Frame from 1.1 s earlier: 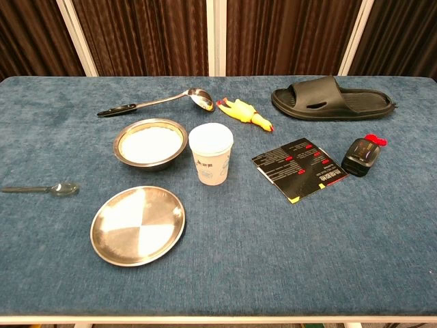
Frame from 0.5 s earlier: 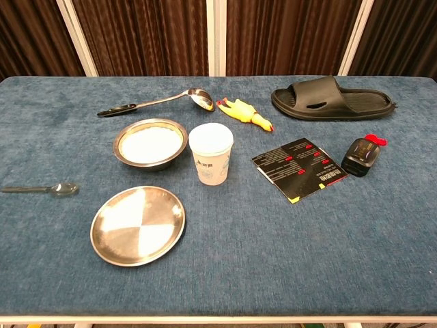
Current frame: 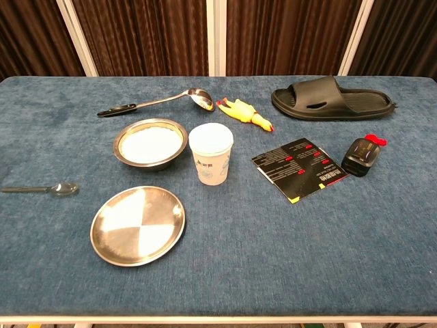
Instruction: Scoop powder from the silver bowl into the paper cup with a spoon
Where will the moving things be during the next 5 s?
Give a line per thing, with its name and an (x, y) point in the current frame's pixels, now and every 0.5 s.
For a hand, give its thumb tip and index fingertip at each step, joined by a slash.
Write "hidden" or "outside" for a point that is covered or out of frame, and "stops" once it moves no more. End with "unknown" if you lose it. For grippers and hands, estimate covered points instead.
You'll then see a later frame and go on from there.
clear plastic spoon: (42, 189) (42, 189) (42, 189) (42, 189) (41, 184) (53, 157) (87, 118) (115, 118) (131, 133) (132, 138) (127, 137)
five-fingered robot hand: outside (8, 183)/(18, 156) (27, 193)/(32, 179) (29, 192)/(34, 183) (27, 187)/(31, 179) (39, 158)/(42, 150) (70, 115)/(74, 107) (99, 109)/(103, 102) (115, 124)/(120, 117) (117, 132)/(122, 125) (112, 135)/(116, 128)

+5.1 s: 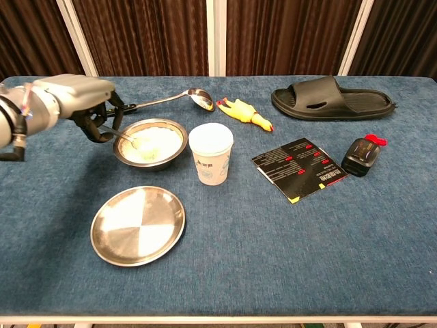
clear plastic spoon: (126, 137) (124, 124) (150, 110) (180, 113) (191, 114) (196, 110) (189, 101) (167, 135) (150, 190) (145, 218) (139, 223)
five-fingered robot hand: (111, 136)/(115, 129) (108, 122)/(111, 116) (135, 107)/(138, 100) (163, 105)/(168, 99) (174, 98)/(180, 93) (183, 93)/(190, 89) (173, 86)/(178, 81) (149, 123)/(155, 116) (135, 177)/(143, 171) (132, 193)/(150, 183) (126, 183)/(156, 167)

